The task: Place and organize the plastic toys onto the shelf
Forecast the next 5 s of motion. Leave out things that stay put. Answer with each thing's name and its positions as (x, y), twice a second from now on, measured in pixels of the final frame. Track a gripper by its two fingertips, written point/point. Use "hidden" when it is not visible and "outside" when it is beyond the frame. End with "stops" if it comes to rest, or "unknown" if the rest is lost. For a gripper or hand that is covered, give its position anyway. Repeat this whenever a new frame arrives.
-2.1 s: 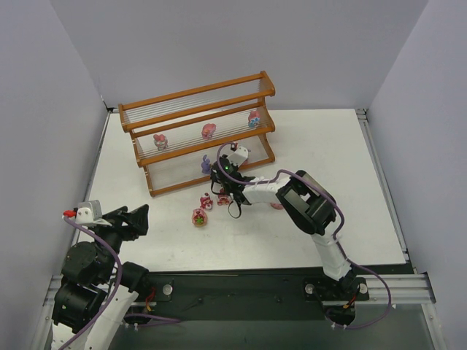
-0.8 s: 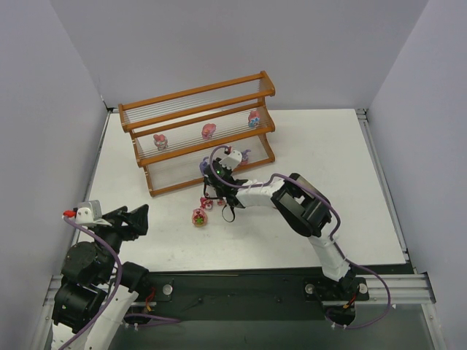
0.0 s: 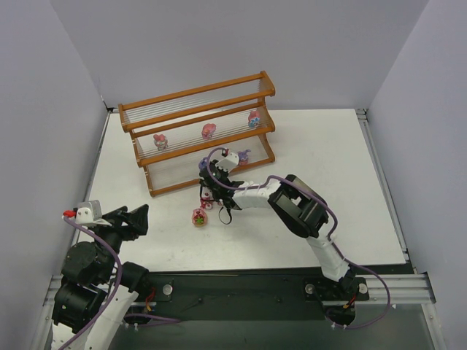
purple bunny on pink base: hidden hidden (279, 195) (279, 195) (279, 195) (279, 195) (279, 195) (280, 195) (280, 195) (249, 186) (218, 177)
robot's left gripper: (126, 207)/(147, 204) (126, 207)/(147, 204) (126, 207)/(147, 204) (163, 200)/(184, 206) (214, 203)/(232, 214) (250, 193)/(272, 204) (268, 197)/(288, 208) (268, 200)/(288, 210) (272, 197)/(288, 204) (255, 199)/(271, 206) (214, 177)/(232, 178)
robot's right gripper: (202, 173)/(202, 173) (202, 175)/(202, 175) (204, 169)/(205, 169) (257, 187)/(273, 193) (293, 213)/(312, 223) (307, 220)/(322, 233) (311, 225)/(326, 238) stops

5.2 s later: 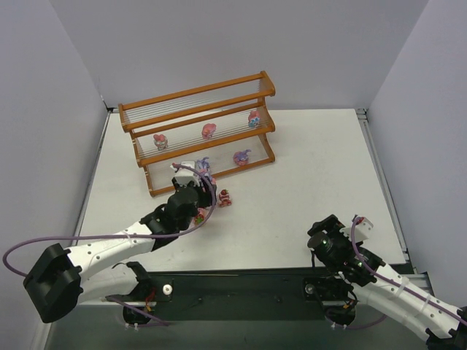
robot's left gripper: (197, 185)/(215, 185) (168, 199)/(186, 196) (157, 197)/(174, 191) (161, 187)/(177, 181) (163, 186)/(178, 179) (162, 181)/(177, 174) stops

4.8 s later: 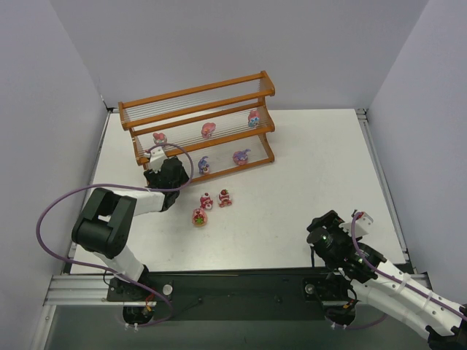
robot's left gripper: (162, 182)/(180, 172) (165, 179)/(184, 170) (168, 182)/(190, 174) (156, 190)/(179, 183) (138, 199)/(161, 194) (135, 209)/(158, 204) (136, 209)/(159, 205) (136, 209)/(159, 205) (137, 209)/(159, 205) (141, 209)/(164, 207) (144, 210)/(167, 208)
robot's right gripper: (314, 222)/(327, 234) (314, 222)/(327, 234) (313, 221)/(328, 233) (274, 214)/(292, 217) (223, 198)/(240, 192) (213, 197)/(228, 192) (217, 196)/(227, 193) (224, 191)/(231, 189) (226, 142)/(235, 141) (238, 85)/(247, 83) (240, 79)/(248, 76)

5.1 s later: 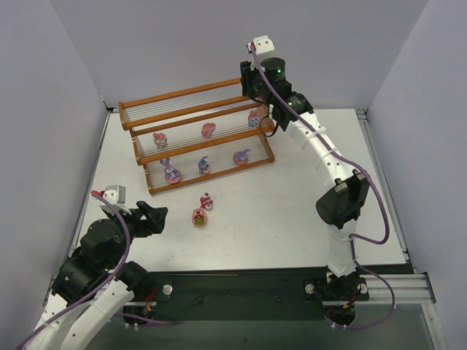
robot's right gripper: (242, 78)/(250, 76) (239, 78)/(247, 75) (240, 79)/(247, 76) (240, 80)/(250, 76) (237, 82)/(255, 76) (242, 80)/(257, 75) (242, 79)/(255, 75) (244, 79)/(263, 77) (239, 120)/(261, 114) (212, 210)/(226, 194) (198, 231)/(210, 217)

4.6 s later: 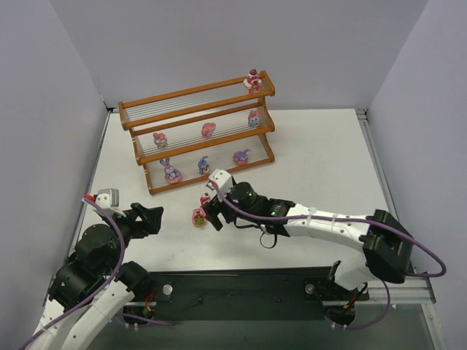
robot's right gripper: (206, 216)/(218, 200) (197, 230)/(209, 217) (186, 224)/(198, 212) (186, 224)/(200, 213) (187, 225)/(199, 215) (194, 222)/(204, 214) (186, 166)/(199, 159) (198, 113)/(213, 109) (198, 104)/(211, 100) (196, 95)/(210, 92) (198, 91)/(211, 88)

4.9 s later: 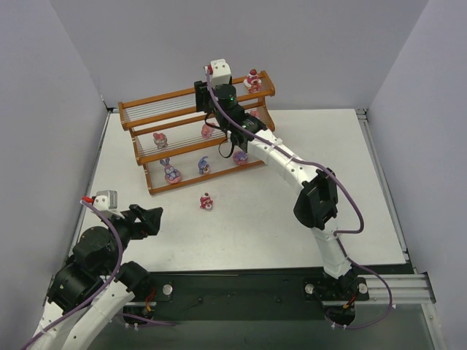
robot's left gripper: (139, 210)/(162, 208) (139, 210)/(162, 208) (139, 210)/(162, 208) (139, 210)/(162, 208) (139, 210)/(162, 208) (139, 210)/(162, 208) (139, 210)/(163, 208) (162, 209)/(186, 208) (187, 215)/(205, 212) (201, 205)/(221, 199) (199, 206)/(217, 200)
robot's right gripper: (197, 92)/(211, 88) (198, 92)/(211, 89) (198, 92)/(211, 90) (196, 92)/(209, 90) (192, 95)/(210, 91) (190, 96)/(211, 91) (194, 93)/(218, 87) (243, 161)/(266, 158) (256, 211)/(276, 210) (257, 220)/(276, 221) (259, 222)/(278, 223)

